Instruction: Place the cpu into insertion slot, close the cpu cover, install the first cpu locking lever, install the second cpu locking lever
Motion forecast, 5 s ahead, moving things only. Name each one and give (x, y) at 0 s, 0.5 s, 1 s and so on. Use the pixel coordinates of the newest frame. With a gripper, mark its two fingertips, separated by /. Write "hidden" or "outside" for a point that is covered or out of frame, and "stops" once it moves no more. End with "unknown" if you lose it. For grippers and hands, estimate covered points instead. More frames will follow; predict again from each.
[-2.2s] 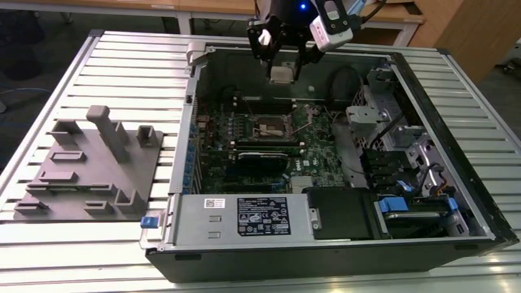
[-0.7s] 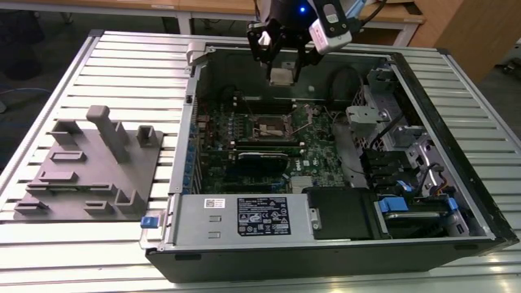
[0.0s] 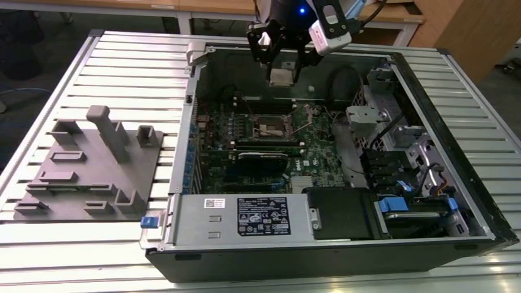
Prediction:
silver square CPU chip: (281, 77) (281, 78) (281, 79) (281, 80) (281, 82) (280, 85) (280, 85) (280, 85) (280, 88) (279, 90) (278, 93)
gripper: (292, 86)/(270, 84) (292, 87)/(269, 85) (292, 87)/(269, 86) (291, 88)/(269, 87) (291, 90)/(269, 89) (290, 93)/(269, 92) (290, 93)/(269, 92) (290, 94)/(268, 92) (290, 95)/(268, 93) (290, 97)/(268, 96) (289, 100)/(268, 99)

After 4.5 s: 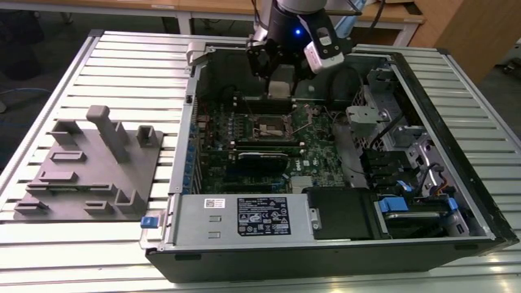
silver square CPU chip: (279, 90) (278, 93) (276, 96) (275, 99) (274, 102) (273, 105) (272, 107) stops
gripper: (290, 97)/(268, 96) (289, 100)/(268, 99) (288, 103)/(267, 102) (286, 105)/(265, 104) (284, 108)/(263, 107) (283, 111)/(263, 110) (282, 114)/(262, 113) stops

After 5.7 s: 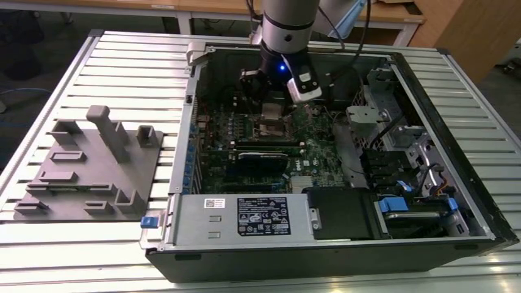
gripper: (282, 117)/(262, 115) (282, 118)/(263, 115) (283, 119)/(263, 114) (283, 120)/(264, 114) (283, 121)/(265, 114) (283, 122)/(266, 114) (283, 123)/(267, 114) (283, 124)/(268, 114) stops

